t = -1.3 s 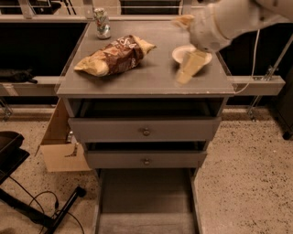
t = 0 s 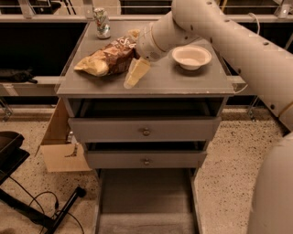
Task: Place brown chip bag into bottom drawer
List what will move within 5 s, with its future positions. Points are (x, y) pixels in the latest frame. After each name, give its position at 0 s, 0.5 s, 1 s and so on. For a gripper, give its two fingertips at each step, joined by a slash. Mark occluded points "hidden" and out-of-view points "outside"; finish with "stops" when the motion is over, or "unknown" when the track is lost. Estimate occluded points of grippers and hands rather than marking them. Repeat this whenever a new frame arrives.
brown chip bag: (114, 56) (114, 56) (114, 56) (114, 56) (113, 57) (113, 55) (119, 47) (127, 37) (137, 31) (153, 64) (161, 117)
robot gripper: (128, 33)/(127, 86) (120, 32)/(118, 82) (117, 35)/(114, 80) (114, 41)/(111, 78) (111, 47)/(109, 72) (112, 48)/(111, 65) (118, 35)/(118, 53) (125, 22)/(126, 40) (135, 16)/(137, 36) (156, 47)/(156, 68) (169, 101)/(170, 122)

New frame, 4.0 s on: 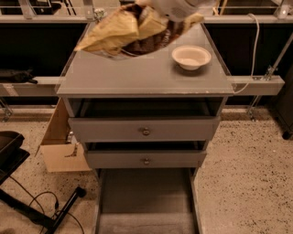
brown chip bag: (137, 31) (153, 64) (161, 117) (172, 174) (177, 190) (173, 190) (167, 192) (165, 195) (166, 198) stops
robot gripper: (135, 16)/(137, 36) (156, 47)/(156, 68) (169, 101)/(170, 122) (182, 161)/(185, 183) (187, 177)/(190, 198) (182, 177)/(184, 197) (175, 181)/(175, 197) (169, 185)/(168, 198) (168, 189)/(165, 200) (166, 191)/(164, 202) (166, 192)/(163, 202)

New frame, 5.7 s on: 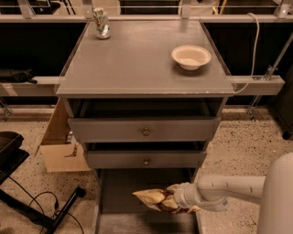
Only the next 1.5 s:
brown chip bag: (167, 201) (158, 215) (155, 220) (155, 220)
robot gripper: (165, 193)/(162, 203) (173, 183)/(160, 212) (175, 181)/(161, 221) (173, 184)/(164, 230)

